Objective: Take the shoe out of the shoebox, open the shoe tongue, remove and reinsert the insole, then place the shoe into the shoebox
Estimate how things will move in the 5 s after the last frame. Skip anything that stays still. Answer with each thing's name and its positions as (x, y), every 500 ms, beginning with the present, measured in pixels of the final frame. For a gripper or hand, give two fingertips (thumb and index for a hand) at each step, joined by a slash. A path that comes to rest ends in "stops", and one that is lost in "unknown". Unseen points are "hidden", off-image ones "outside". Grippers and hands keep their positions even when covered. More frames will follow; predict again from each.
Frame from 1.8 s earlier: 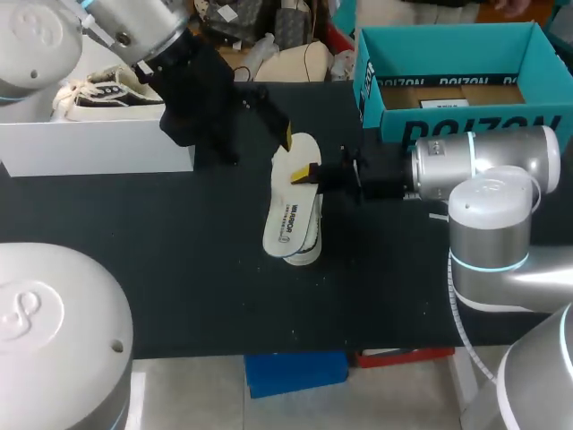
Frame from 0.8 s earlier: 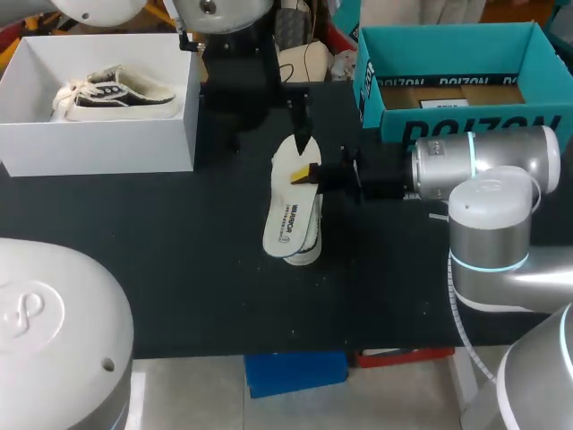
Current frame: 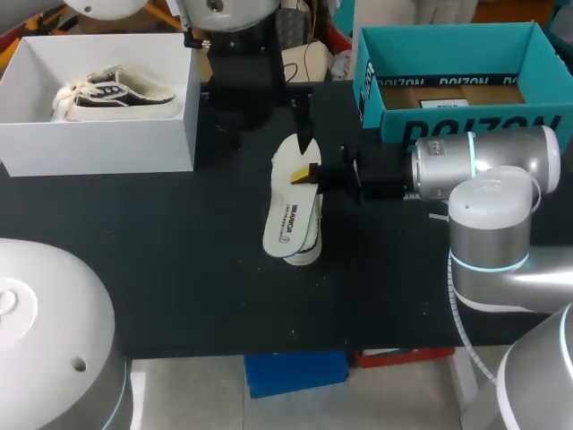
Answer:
robot's left gripper: (309, 157)/(251, 159) (315, 140)/(261, 145) (323, 101)/(273, 106) (335, 92)/(286, 99) (332, 130)/(278, 135) (328, 174)/(272, 181) (298, 160)/(250, 175) (273, 160)/(241, 185) (264, 149)/(243, 180) (246, 172)/(245, 206) (255, 192)/(265, 223)

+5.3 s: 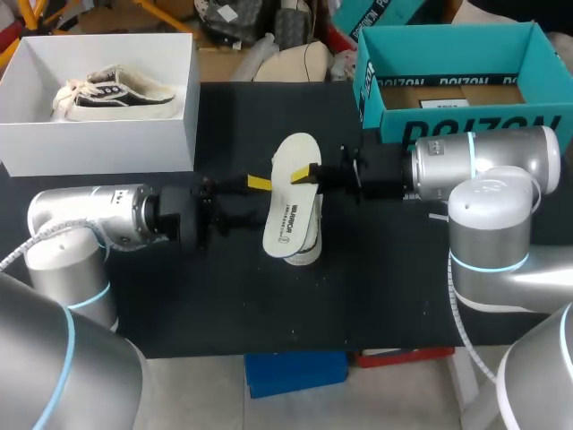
white insole: (292, 195) (291, 194) (290, 195) (282, 207) (262, 228) (261, 242) (260, 256) (261, 264) (273, 251) (285, 238) (292, 228)
robot's left gripper: (268, 193)/(278, 217) (282, 201)/(287, 212) (296, 202)/(297, 205) (289, 220)/(290, 222) (262, 244)/(261, 246) (255, 244)/(252, 246) (261, 255)/(259, 256) (267, 279)/(265, 282) (279, 264)/(276, 266) (292, 249)/(290, 251) (303, 233)/(301, 235)
robot's right gripper: (291, 181)/(292, 182) (291, 181)/(292, 182) (292, 180)/(292, 182) (307, 183)/(320, 200) (333, 204)/(362, 224) (353, 199)/(385, 219) (369, 202)/(403, 224) (375, 205)/(409, 227) stops

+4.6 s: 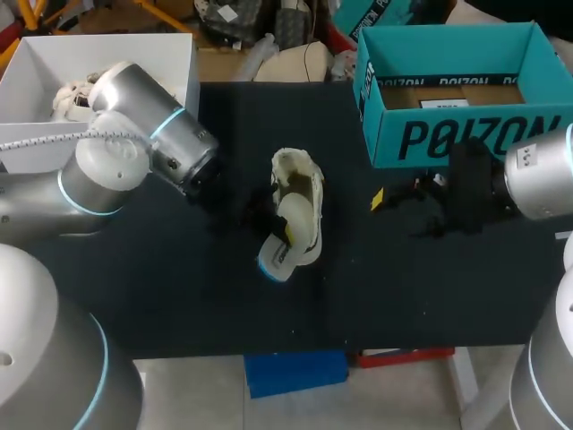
white insole: (287, 236) (293, 227) (297, 221) (297, 221) (298, 222) (298, 218) (300, 211) (299, 205) stops
robot's left gripper: (294, 245)/(292, 247) (304, 228)/(302, 230) (308, 224)/(303, 228) (313, 231)/(295, 243) (297, 247)/(286, 253) (293, 246)/(291, 248) (297, 236)/(296, 238) (299, 223)/(297, 225) (300, 224)/(298, 226) (306, 231)/(304, 232) (320, 211)/(294, 221)

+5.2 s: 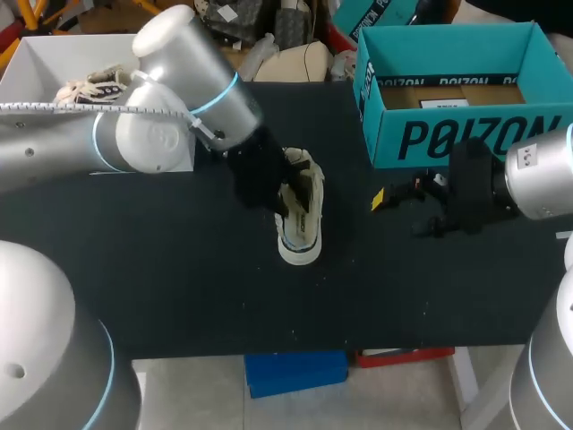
robot's left gripper: (314, 211)/(297, 217) (297, 228)/(297, 228) (299, 237)/(299, 237) (308, 234)/(308, 234) (303, 168)/(303, 168) (295, 133)/(295, 133) (315, 138)/(315, 138) (318, 152)/(318, 152) (320, 171)/(320, 171) (315, 151)/(315, 151) (302, 167)/(302, 167)

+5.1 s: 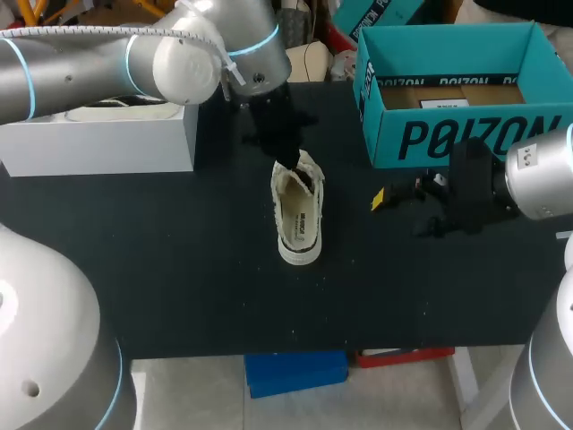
robot's left gripper: (303, 170)/(303, 170) (309, 182)/(309, 182) (302, 170)/(293, 172) (286, 159)/(258, 180) (279, 155)/(248, 192) (253, 147)/(234, 189) (218, 146)/(215, 184) stops
robot's right gripper: (376, 205)/(409, 227) (376, 205)/(409, 227) (376, 205)/(409, 227) (376, 205)/(409, 227) (376, 205)/(409, 227) (376, 205)/(409, 227) (376, 205)/(409, 227) (381, 205)/(417, 224) (362, 178)/(407, 188) (352, 169)/(401, 171) (342, 171)/(390, 169)

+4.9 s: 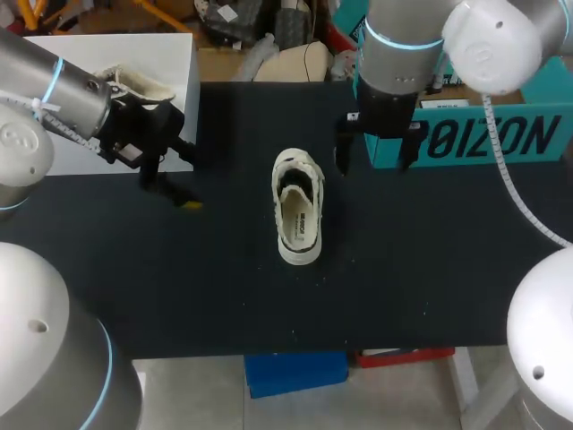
white insole: (298, 207) (298, 207) (298, 207) (298, 207) (298, 207) (303, 202) (324, 180) (354, 143) (359, 135) (383, 118) (425, 77)
black and white canvas shoe: (297, 206) (297, 206) (297, 206) (297, 206) (297, 206) (303, 200) (322, 176) (350, 139) (355, 131) (379, 114) (421, 74)
hand on the left: outside outside outside outside outside outside outside (115, 7)/(124, 35) (138, 7)/(129, 24) (152, 16)/(161, 37) (172, 7)/(182, 27)
hand on the right: outside outside outside outside outside outside outside (159, 107)/(188, 116) (152, 98)/(183, 105) (150, 95)/(180, 102) (148, 94)/(178, 101)
robot's right gripper: (347, 170)/(396, 169) (327, 172)/(365, 166) (309, 181)/(342, 174) (307, 197)/(337, 191) (311, 209)/(336, 204) (323, 206)/(324, 205) (341, 167)/(342, 167) (373, 118)/(374, 118) (372, 116)/(372, 116) (388, 103)/(388, 103) (433, 54)/(433, 53)

